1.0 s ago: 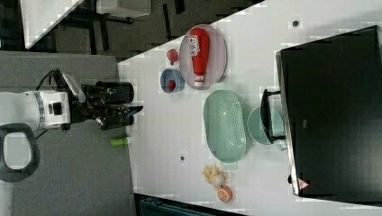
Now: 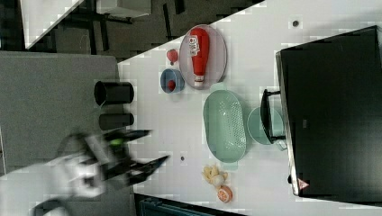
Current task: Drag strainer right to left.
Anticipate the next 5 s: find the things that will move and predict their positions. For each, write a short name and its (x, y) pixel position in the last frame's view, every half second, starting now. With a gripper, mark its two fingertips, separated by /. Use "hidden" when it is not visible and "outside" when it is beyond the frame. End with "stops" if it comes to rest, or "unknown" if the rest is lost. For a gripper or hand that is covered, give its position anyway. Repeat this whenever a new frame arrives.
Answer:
green strainer: (224, 126) (224, 126) (224, 126) (223, 126) (220, 126) (210, 128) (199, 128) (191, 129) (183, 129) (173, 131) (163, 132)
robot gripper: (152, 131)/(170, 156) (183, 123)/(195, 146) (214, 114)/(220, 137) (222, 115)/(227, 137) (220, 113)/(224, 135) (209, 117)/(212, 139) (198, 117)/(200, 138) (190, 117)/(192, 138) (183, 118)/(185, 138) (175, 120)/(176, 140) (165, 124)/(166, 143)

